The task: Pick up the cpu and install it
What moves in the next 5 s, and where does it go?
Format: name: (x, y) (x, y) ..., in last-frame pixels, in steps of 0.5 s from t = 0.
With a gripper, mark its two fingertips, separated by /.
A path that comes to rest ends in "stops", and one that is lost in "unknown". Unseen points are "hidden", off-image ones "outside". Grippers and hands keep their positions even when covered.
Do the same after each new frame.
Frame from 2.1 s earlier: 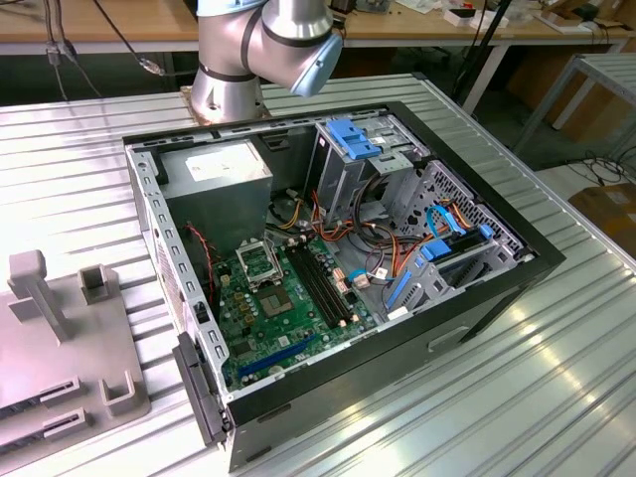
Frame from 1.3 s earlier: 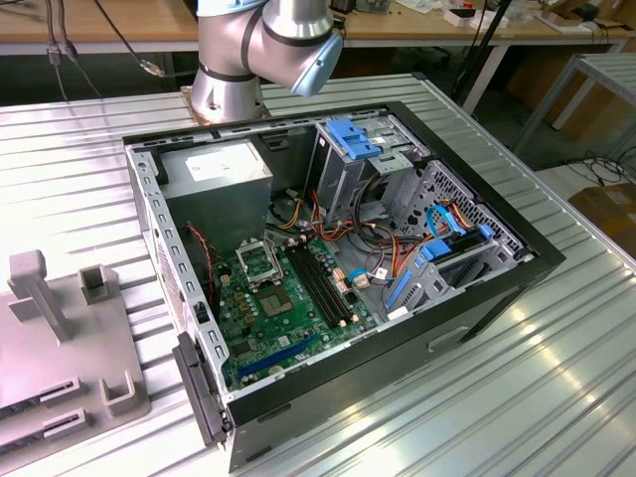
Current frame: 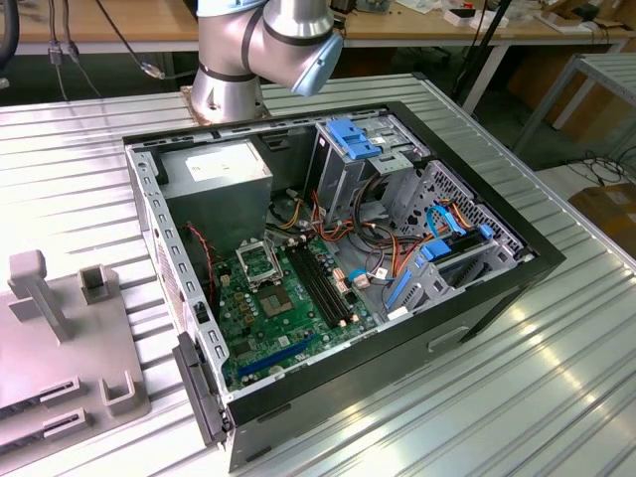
gripper: outside outside outside outside outside outside (3, 227)/outside (11, 226)/outside (16, 225)/outside (22, 224)/outside (27, 223)/outside

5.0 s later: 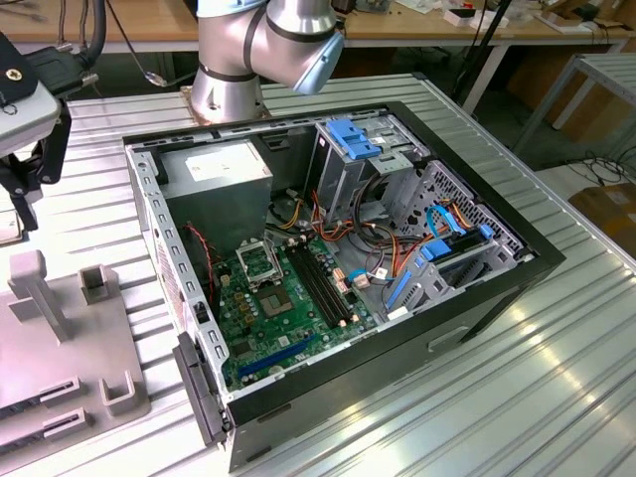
square silver CPU chip: (0, 230) (4, 228) (9, 227) (14, 226) (20, 225) (25, 224) (30, 223) (34, 223) (40, 221) (45, 220) (48, 220)
gripper: (27, 223)/outside (31, 222)/outside (37, 221)/outside (42, 220)/outside (48, 219)/outside (53, 218)/outside (57, 217)/(1, 229) (62, 216)/(7, 228) (67, 215)/(12, 227) (72, 214)/(18, 226) (75, 213)/(22, 225)

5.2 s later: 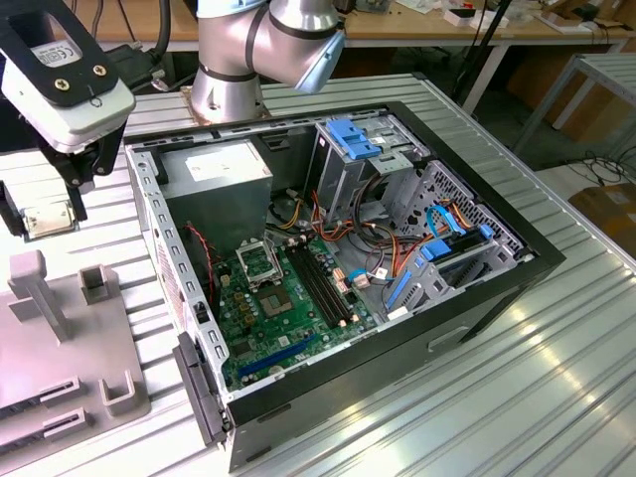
square silver CPU chip: (49, 220) (52, 219) (57, 218) (62, 217) (66, 216) (70, 215) (74, 214) (79, 214) (83, 213) (87, 212) (91, 211)
gripper: (76, 213)/(23, 225) (79, 213)/(26, 224) (84, 212)/(31, 223) (88, 211)/(35, 222) (92, 210)/(39, 222) (95, 210)/(43, 221) (100, 209)/(48, 220) (104, 208)/(54, 219) (108, 207)/(58, 218) (112, 206)/(62, 217) (115, 206)/(66, 216)

